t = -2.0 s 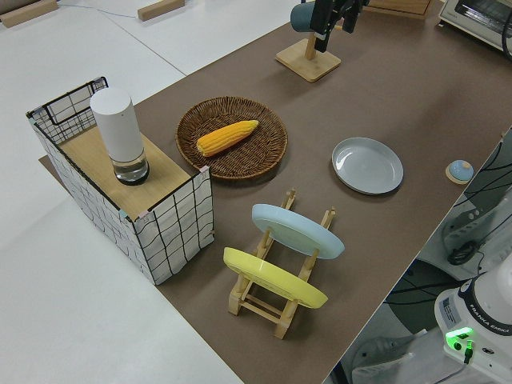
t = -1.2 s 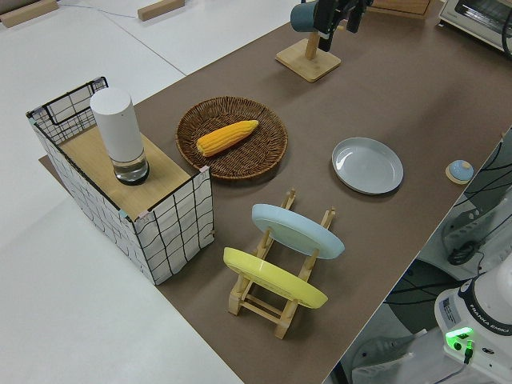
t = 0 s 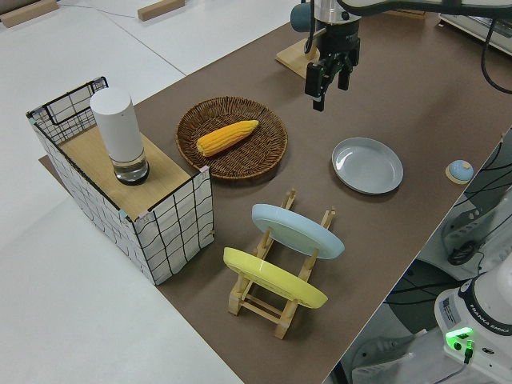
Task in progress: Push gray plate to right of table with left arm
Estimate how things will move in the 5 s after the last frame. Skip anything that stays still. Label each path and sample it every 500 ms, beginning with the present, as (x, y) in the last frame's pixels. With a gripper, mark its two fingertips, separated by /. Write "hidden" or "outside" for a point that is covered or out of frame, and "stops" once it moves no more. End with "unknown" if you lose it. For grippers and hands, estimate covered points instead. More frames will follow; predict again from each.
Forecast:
gray plate: (367, 166) (367, 166) (367, 166) (367, 166) (367, 166) (368, 167) (369, 168) (371, 165) (374, 159) (377, 154) (392, 136)
black robot gripper: (318, 110)/(342, 89) (322, 126)/(345, 105) (329, 154)/(350, 133) (337, 184)/(356, 163) (345, 201)/(359, 182) (350, 197)/(359, 185) (355, 192)/(359, 187) (360, 187)/(362, 183) (363, 182)/(366, 178) (367, 176)/(369, 172) (385, 158)/(387, 154)

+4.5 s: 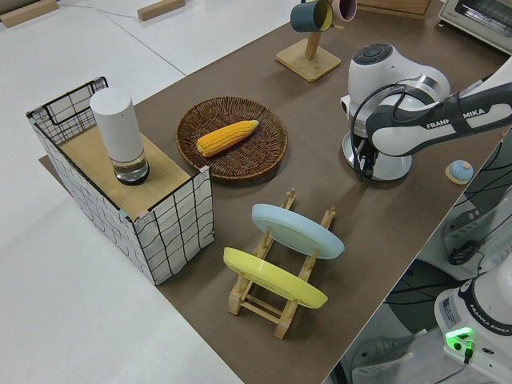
gray plate: (377, 154) (393, 134) (409, 115) (421, 104) (432, 93) (438, 87) stops
black robot gripper: (367, 176)/(370, 172) (386, 156)/(389, 153) (405, 137)/(408, 133) (418, 124)/(421, 121) (430, 113)/(432, 109) (435, 108)/(440, 102) (431, 109)/(442, 97) (425, 109)/(442, 91) (385, 98)/(405, 79) (343, 86)/(366, 66) (321, 73)/(345, 53)

